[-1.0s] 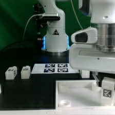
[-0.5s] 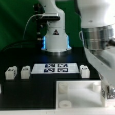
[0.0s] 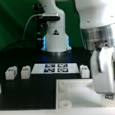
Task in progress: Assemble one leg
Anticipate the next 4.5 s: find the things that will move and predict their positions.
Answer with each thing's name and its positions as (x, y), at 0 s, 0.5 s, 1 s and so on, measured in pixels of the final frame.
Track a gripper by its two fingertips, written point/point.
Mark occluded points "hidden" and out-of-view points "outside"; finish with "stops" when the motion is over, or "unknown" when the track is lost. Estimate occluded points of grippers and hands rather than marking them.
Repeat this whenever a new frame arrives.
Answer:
white table leg with tags: (108, 93) (108, 93) (108, 93) (108, 93) (108, 93) (108, 93) (108, 93) (108, 93) (109, 93) (105, 93)
white square tabletop: (86, 94) (86, 95) (86, 95) (86, 95) (86, 95) (86, 95) (86, 95) (86, 95) (86, 92) (83, 94)
gripper: (111, 87)/(111, 93) (112, 87)/(110, 94) (113, 84)/(109, 97) (113, 84)/(109, 98) (108, 83)/outside (103, 84)/outside (102, 88)/outside (106, 87)/(114, 92) (111, 87)/(111, 93) (110, 85)/(108, 94)

